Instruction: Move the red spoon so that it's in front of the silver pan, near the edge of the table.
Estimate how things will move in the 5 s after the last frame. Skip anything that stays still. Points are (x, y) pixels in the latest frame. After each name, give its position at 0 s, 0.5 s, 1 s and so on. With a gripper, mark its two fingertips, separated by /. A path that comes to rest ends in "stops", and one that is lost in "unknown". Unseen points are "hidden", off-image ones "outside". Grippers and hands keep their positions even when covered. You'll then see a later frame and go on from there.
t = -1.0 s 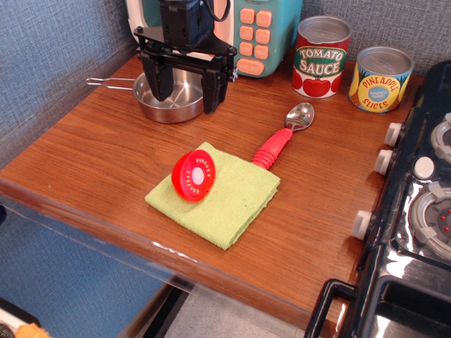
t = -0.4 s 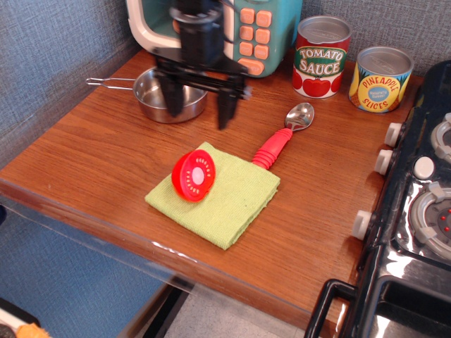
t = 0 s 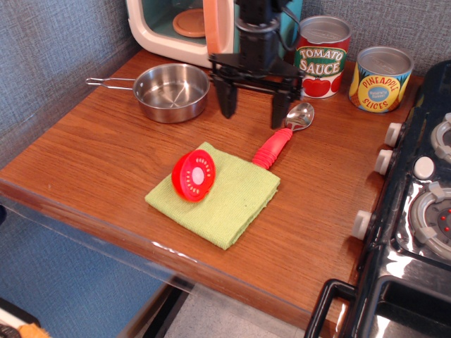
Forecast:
red-handled metal spoon: (283, 137) (283, 137) (283, 137) (285, 139) (286, 140) (294, 127) (282, 89) (161, 74) (69, 112) (59, 135) (73, 142)
black robot gripper: (228, 118)/(276, 129) (242, 129)/(289, 139) (260, 146)/(306, 157) (268, 147)/(299, 156) (272, 148)/(295, 155) (280, 131)/(303, 138) (267, 92)/(292, 99) (148, 74)/(173, 82) (58, 118)/(78, 128) (45, 141)/(66, 148) (59, 146)/(80, 154)

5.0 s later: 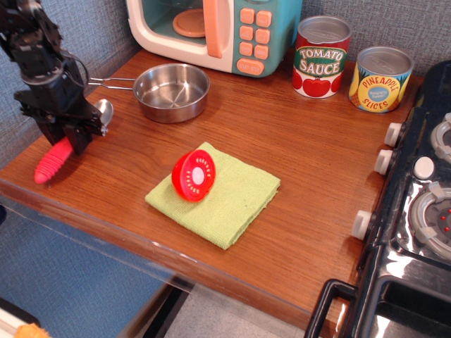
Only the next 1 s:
red-handled metal spoon: (73, 142) (80, 148) (83, 149)
black robot gripper: (59, 146)/(80, 154) (65, 149)/(89, 156) (61, 130)/(103, 139)

